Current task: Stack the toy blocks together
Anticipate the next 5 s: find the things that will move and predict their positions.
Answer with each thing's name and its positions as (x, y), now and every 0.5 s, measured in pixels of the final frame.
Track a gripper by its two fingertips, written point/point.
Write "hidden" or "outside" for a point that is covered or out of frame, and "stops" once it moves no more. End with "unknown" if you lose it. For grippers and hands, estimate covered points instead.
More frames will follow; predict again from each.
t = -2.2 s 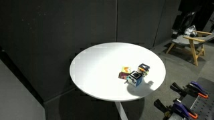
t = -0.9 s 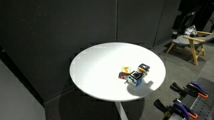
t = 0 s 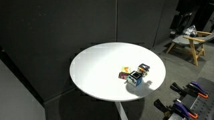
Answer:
gripper: (180, 35)/(172, 39) (171, 35)/(164, 37) (160, 38)/(152, 41) (151, 45)/(146, 49) (144, 48)/(140, 53) (144, 48)/(139, 53) (142, 49)/(137, 53) (136, 53)/(132, 58) (133, 57)/(129, 62) (130, 60)/(126, 65) (128, 62)/(125, 68)

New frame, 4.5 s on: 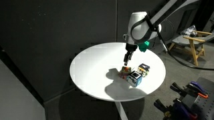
red and yellow toy block: (125, 73) (125, 73) (125, 73) (125, 73) (125, 73) (125, 73) (125, 73) (125, 72) (128, 69) (131, 65) (134, 61)
gripper: (130, 60)/(126, 65) (128, 62)/(124, 68) (127, 64)/(124, 69) (127, 64)/(124, 70) (128, 65)/(125, 71) (128, 66)/(125, 72) (128, 67)/(125, 73) (127, 69)/(125, 73) (128, 66)/(126, 68) (131, 62)/(129, 64) (136, 57)/(134, 60)

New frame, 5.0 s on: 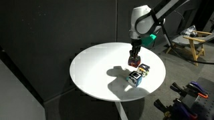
red and yellow toy block: (134, 61) (139, 58) (144, 56) (145, 58) (144, 60) (143, 62) (143, 62) (144, 62) (144, 63) stops
gripper: (136, 57)/(134, 60) (142, 54)/(139, 56) (146, 53)/(143, 55) (148, 54)/(145, 56) (147, 56)/(144, 58) (145, 59)/(142, 61) (145, 58)/(143, 60) (147, 58)/(144, 60) (147, 59)/(144, 61) (149, 57)/(143, 61) (149, 57)/(143, 61)

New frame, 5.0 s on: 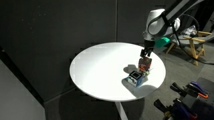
gripper: (149, 57)/(143, 61) (149, 54)/(143, 58) (150, 51)/(144, 56) (148, 51)/(144, 56) (146, 55)/(142, 61) (145, 61)/(139, 66) (146, 67)/(140, 73) (145, 68)/(138, 74) (144, 69)/(138, 74) (144, 69)/(138, 75) (143, 70)/(137, 77)

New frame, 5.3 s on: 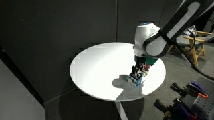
blue, white and black toy block: (135, 79) (135, 79) (135, 79) (135, 79) (135, 79) (135, 79) (135, 78) (135, 78) (134, 76) (133, 73) (135, 68)
gripper: (141, 71)/(135, 77) (140, 71)/(134, 76) (140, 72)/(134, 77) (139, 72)/(133, 78) (139, 73)/(133, 78) (140, 73)/(133, 79) (138, 75)/(134, 79) (137, 76)/(135, 78) (136, 74)/(134, 76) (136, 71)/(134, 72) (137, 66)/(136, 67)

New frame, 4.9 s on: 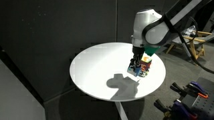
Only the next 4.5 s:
blue, white and black toy block: (134, 69) (137, 63) (141, 59) (143, 56) (145, 55) (147, 54) (147, 53) (147, 53) (146, 54) (146, 54)
gripper: (137, 66)/(135, 68) (140, 60)/(139, 61) (144, 56)/(142, 57) (146, 53)/(145, 54) (148, 52)/(146, 53) (150, 52)/(149, 53) (150, 50)/(149, 51) (150, 50)/(148, 51) (149, 51)/(148, 52) (149, 52)/(147, 53)

